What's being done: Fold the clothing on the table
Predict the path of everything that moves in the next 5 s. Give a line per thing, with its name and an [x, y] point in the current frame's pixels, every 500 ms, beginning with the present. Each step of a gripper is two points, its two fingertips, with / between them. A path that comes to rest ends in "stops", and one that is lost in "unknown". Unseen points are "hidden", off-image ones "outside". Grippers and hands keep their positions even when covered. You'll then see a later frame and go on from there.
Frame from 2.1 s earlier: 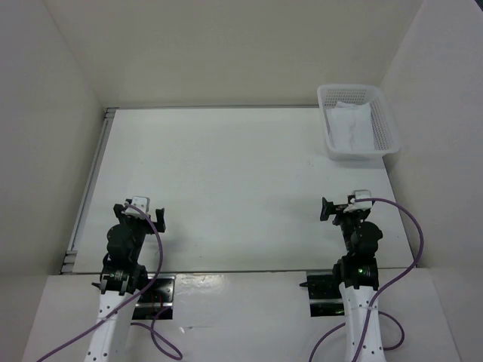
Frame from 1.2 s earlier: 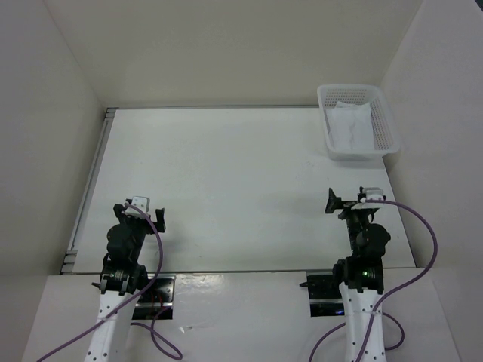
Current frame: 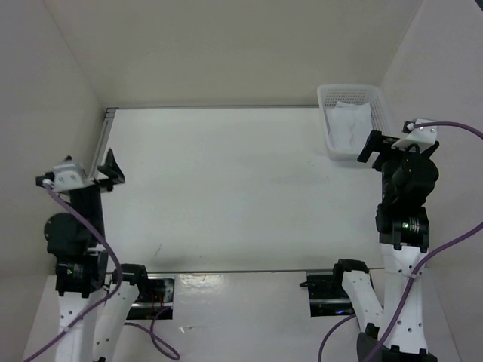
white cloth garment: [351, 127] [351, 127] [351, 127] [351, 127] [351, 127] [351, 127] [351, 126] [351, 121] [353, 110] [340, 113] [276, 168]
robot's left gripper: [73, 153]/[110, 147] [112, 132]/[143, 132] [131, 163]/[157, 165] [128, 161]/[155, 163] stops
robot's right gripper: [371, 135]/[405, 141] [348, 133]/[375, 134] [352, 122]/[376, 125] [339, 132]/[360, 134] [339, 140]/[340, 140] [340, 135]/[360, 133] [339, 137]/[360, 136] [344, 134]/[345, 134] [347, 126]/[347, 126] [369, 74]/[369, 74] [265, 148]/[273, 142]

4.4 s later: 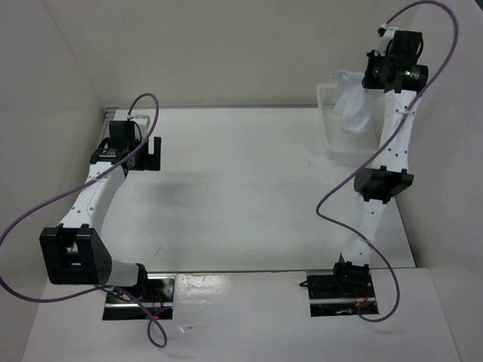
white cloth garment: [354, 101] [291, 155] [228, 209] [199, 234] stops
robot's left gripper: [132, 162]/[157, 163] [131, 159]/[157, 161] [133, 159]/[159, 161] [136, 160]/[163, 170] [129, 169]/[157, 178] [144, 177]/[168, 184] [153, 181]/[172, 200] [161, 201]/[169, 224] [176, 217]/[178, 239] [183, 223]/[184, 234] [188, 213]/[188, 213]
robot's right gripper: [364, 82]/[364, 82] [285, 127]/[285, 127] [288, 161]/[312, 149] [270, 185]/[290, 167] [278, 189]/[299, 173] [290, 192]/[312, 178] [294, 187]/[317, 175] [298, 185]/[321, 174] stops

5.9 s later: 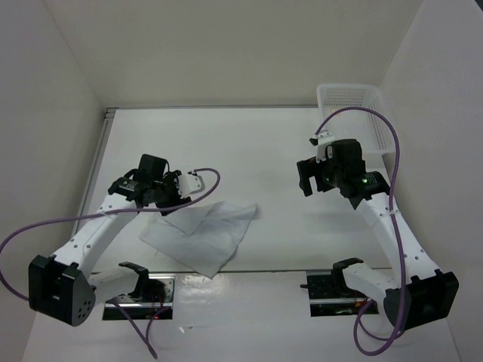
white cloth garment: [200, 233] [201, 232] [202, 231] [204, 230] [205, 230] [205, 230] [208, 229] [215, 222] [213, 212] [212, 204] [211, 196]
robot's left gripper: [174, 192]/[179, 208] [179, 216]/[181, 233] [181, 220]/[183, 235] [184, 217]/[186, 228] [186, 210]/[188, 222] [187, 214]/[190, 227] [193, 221]/[193, 222] [201, 202]/[201, 202] [199, 189]/[199, 189] [199, 178]/[199, 178] [198, 171]/[198, 171]

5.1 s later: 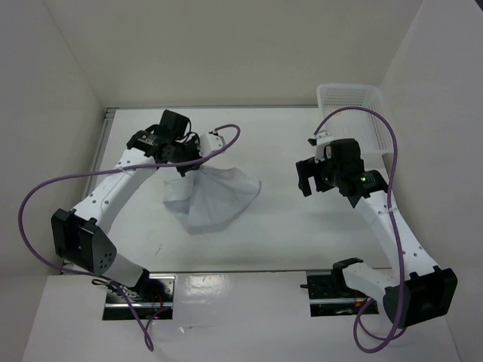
white cloth garment: [211, 195] [208, 191] [208, 191] [208, 191] [208, 191] [208, 191] [208, 191] [221, 170] [237, 168] [241, 169] [240, 174]
robot's left gripper: [198, 168]/[198, 168] [173, 132]/[188, 147] [146, 154]/[167, 164] [93, 150]/[125, 149] [104, 184]/[133, 181] [106, 183]/[134, 180] [106, 182]/[133, 180] [107, 182]/[135, 180] stops
robot's right gripper: [300, 185]/[324, 175] [300, 185]/[324, 175] [291, 186]/[313, 175] [229, 183]/[244, 166] [200, 190]/[210, 174] [191, 181]/[198, 170] [197, 174]/[197, 174] [223, 122]/[223, 122] [269, 122]/[289, 115] [206, 213]/[217, 190] [227, 209]/[238, 189]

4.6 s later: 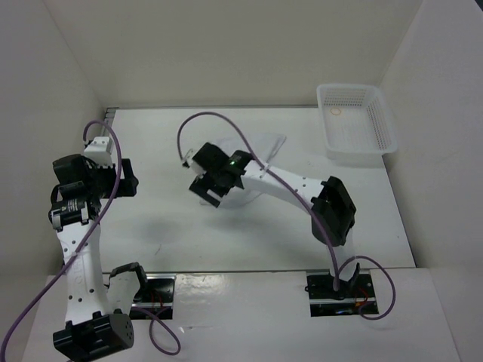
white cloth garment: [241, 169] [240, 176] [239, 183] [239, 190] [237, 205] [237, 205] [237, 205] [237, 205] [237, 205] [238, 201] [248, 192]
robot's right gripper: [213, 201]/[226, 180] [225, 211]/[235, 191] [232, 200]/[232, 199] [227, 224]/[227, 224] [236, 257]/[235, 240] [212, 213]/[213, 193] [196, 204]/[199, 187] [195, 209]/[198, 194] [192, 203]/[196, 187] [192, 200]/[198, 186] [217, 167]/[229, 159]

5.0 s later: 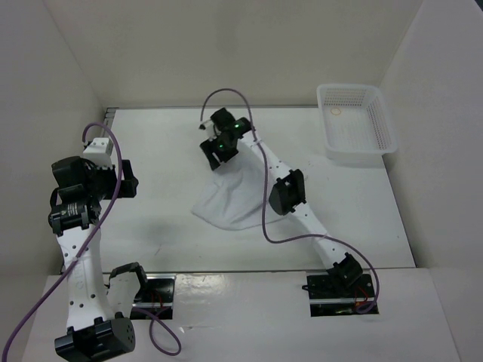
white cloth garment: [248, 192] [258, 185] [261, 184] [261, 184] [261, 184] [261, 184] [259, 193] [250, 213] [243, 222] [237, 226] [242, 220]
robot's left gripper: [109, 180]/[137, 180] [109, 180]/[137, 180] [142, 175]/[166, 181] [153, 177]/[175, 182] [134, 175]/[158, 177] [134, 175]/[157, 178] [133, 175]/[157, 178] [134, 176]/[157, 178] [133, 176]/[157, 178] [133, 176]/[156, 179] [166, 189]/[184, 193]
robot's right gripper: [213, 170]/[225, 162] [244, 152]/[259, 147] [239, 125]/[259, 116] [271, 190]/[287, 179] [264, 190]/[279, 178] [257, 188]/[272, 177] [255, 199]/[269, 189] [247, 221]/[258, 208] [236, 232]/[247, 222] [233, 229]/[246, 222] [237, 202]/[250, 192]

